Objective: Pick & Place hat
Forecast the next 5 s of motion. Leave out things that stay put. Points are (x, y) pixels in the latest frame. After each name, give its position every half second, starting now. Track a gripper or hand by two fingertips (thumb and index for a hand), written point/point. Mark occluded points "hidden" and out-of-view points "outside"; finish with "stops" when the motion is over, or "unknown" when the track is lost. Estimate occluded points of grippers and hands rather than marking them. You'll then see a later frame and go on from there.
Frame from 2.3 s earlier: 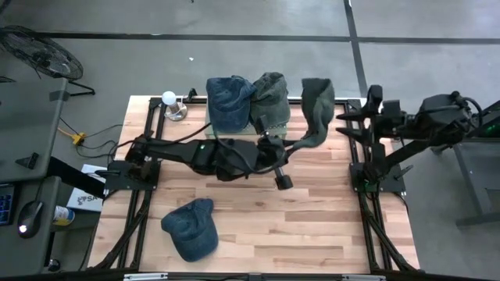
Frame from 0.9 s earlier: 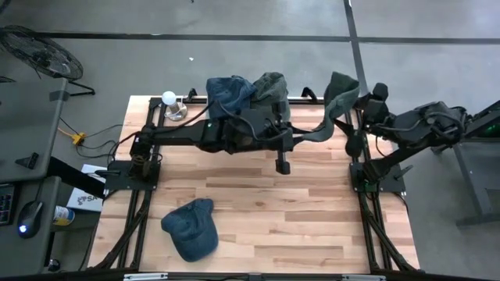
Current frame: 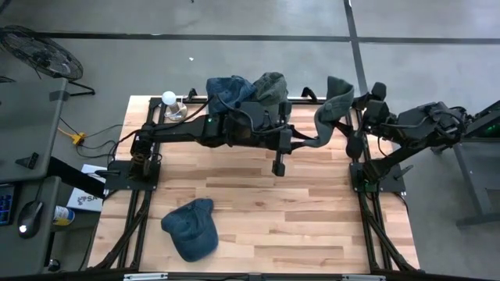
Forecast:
green cap: (333, 110) (330, 111) (329, 108) (324, 104) (305, 95) (276, 88) (268, 89) (268, 91) (267, 95) stops
robot's left gripper: (315, 142)/(315, 142) (315, 142)/(315, 143) (315, 139)/(315, 139) (298, 110)/(300, 115) (253, 78)/(260, 86) (227, 62)/(232, 71) (223, 44)/(227, 53) (215, 38)/(220, 46) stops
robot's right gripper: (327, 118)/(336, 100) (328, 119)/(333, 105) (329, 117)/(329, 116) (333, 107)/(333, 107) (319, 93)/(319, 93) (290, 83)/(290, 83) (279, 85)/(280, 85) (278, 88)/(279, 88) (279, 91)/(279, 91) stops

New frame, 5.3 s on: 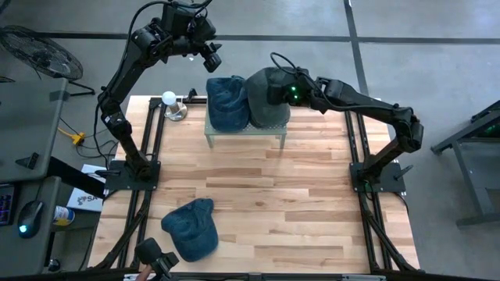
hand on the left: (156, 279)/(149, 266) (157, 279)/(150, 267) (158, 279)/(151, 269) (158, 279)/(151, 270) outside outside outside (187, 279)/(182, 270) (187, 279)/(182, 270) (187, 279)/(182, 271) outside
robot's left gripper: (216, 37)/(221, 45) (216, 37)/(221, 45) (217, 39)/(222, 47) (217, 39)/(222, 47) (208, 40)/(213, 48) (213, 54)/(218, 62) (214, 52)/(220, 59) (228, 57)/(233, 64) (232, 59)/(236, 66) (232, 60)/(236, 67) (229, 63)/(233, 70)
robot's right gripper: (277, 92)/(281, 92) (273, 92)/(282, 92) (272, 87)/(280, 87) (280, 69)/(288, 70) (297, 59)/(304, 55) (282, 88)/(287, 82) (272, 85)/(272, 85) (265, 82)/(265, 82) (260, 81)/(260, 81) (265, 75)/(265, 75) (279, 74)/(280, 72)

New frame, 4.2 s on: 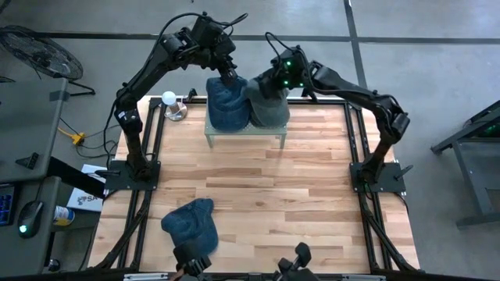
blue cap: (191, 229) (191, 229) (191, 229) (191, 229) (191, 229) (191, 229) (191, 229) (191, 229) (191, 231) (190, 232) (195, 219)
robot's left gripper: (232, 59)/(236, 66) (232, 60)/(236, 67) (227, 71)/(231, 78) (235, 95)/(239, 102) (232, 135)/(237, 143) (218, 183)/(225, 188) (196, 217)/(204, 218) (189, 219)/(202, 220) (196, 223)/(209, 223) (201, 223)/(205, 223) (205, 227)/(206, 227)
robot's right gripper: (261, 79)/(261, 79) (268, 70)/(268, 70) (291, 87)/(293, 83) (320, 115)/(323, 107) (318, 142)/(319, 134) (315, 155)/(315, 148) (315, 158)/(315, 150) (314, 162)/(314, 154) (308, 169)/(309, 161) stops

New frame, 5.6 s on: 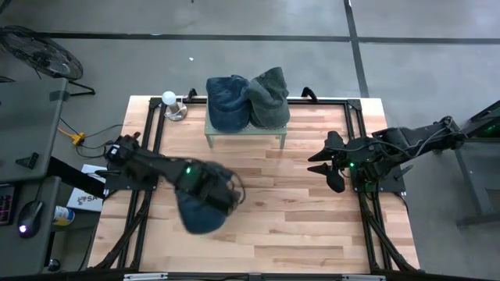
blue cap: (203, 200) (214, 171) (221, 138) (223, 115) (224, 99) (228, 100) stops
robot's left gripper: (216, 195)/(216, 195) (228, 167)/(228, 168) (234, 136)/(234, 136) (228, 108)/(229, 108) (231, 93)/(232, 93) (238, 95)/(238, 95) (240, 96)/(240, 97) (240, 97)/(241, 97) (237, 98)/(246, 104) (236, 95)/(246, 101) (230, 88)/(241, 95)
robot's right gripper: (307, 170)/(307, 162) (307, 169)/(307, 161) (306, 166)/(307, 158) (306, 161)/(307, 153) (306, 158)/(308, 151) (305, 155)/(308, 148) (305, 154)/(308, 147) (305, 153)/(308, 146) (305, 156)/(308, 149) stops

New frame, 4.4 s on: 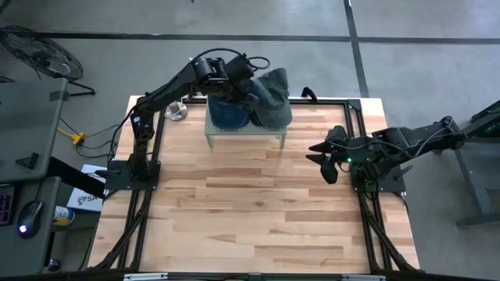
robot's left gripper: (236, 96)/(246, 102) (231, 88)/(241, 95) (228, 91)/(238, 101) (229, 113)/(239, 124) (249, 141)/(256, 152) (228, 141)/(232, 149) (209, 142)/(211, 148) (198, 142)/(199, 150) (191, 133)/(193, 139) (193, 139)/(195, 149) (196, 144)/(196, 155)
robot's right gripper: (305, 157)/(308, 150) (307, 157)/(309, 150) (324, 149)/(326, 142) (336, 146)/(337, 140) (328, 156)/(328, 150) (330, 152)/(330, 146) (331, 148)/(331, 142) (327, 142)/(327, 136) (320, 151)/(320, 145) (320, 157)/(319, 150) (319, 155)/(319, 148)

